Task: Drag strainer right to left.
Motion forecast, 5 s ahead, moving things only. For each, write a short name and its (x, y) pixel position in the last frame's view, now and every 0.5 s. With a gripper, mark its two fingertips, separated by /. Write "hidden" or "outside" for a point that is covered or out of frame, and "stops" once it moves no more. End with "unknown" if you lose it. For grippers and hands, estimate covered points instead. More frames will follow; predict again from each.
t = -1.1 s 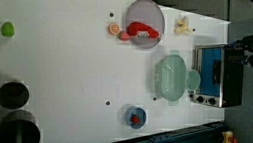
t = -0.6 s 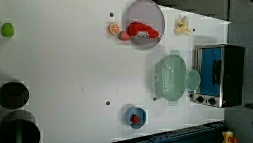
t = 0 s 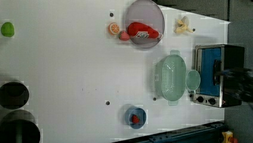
green strainer: (170, 77) (170, 77) (170, 77) (170, 77) (163, 74) (153, 75) (141, 77) (130, 78) (120, 75) (108, 77) (104, 77)
black robot gripper: (216, 73)/(224, 92) (186, 70)/(192, 86) (166, 66)/(169, 81) (162, 66)/(161, 82) (155, 66)/(156, 81) (145, 67)/(146, 82) (132, 68)/(133, 83) (119, 68)/(120, 85) (108, 64)/(110, 82) (94, 66)/(96, 86) (90, 68)/(93, 88)

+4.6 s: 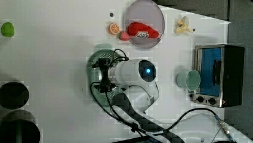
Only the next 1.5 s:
black robot gripper: (92, 66)/(94, 86) (90, 68)/(93, 88) (87, 70)/(91, 90) (114, 59)/(122, 79)

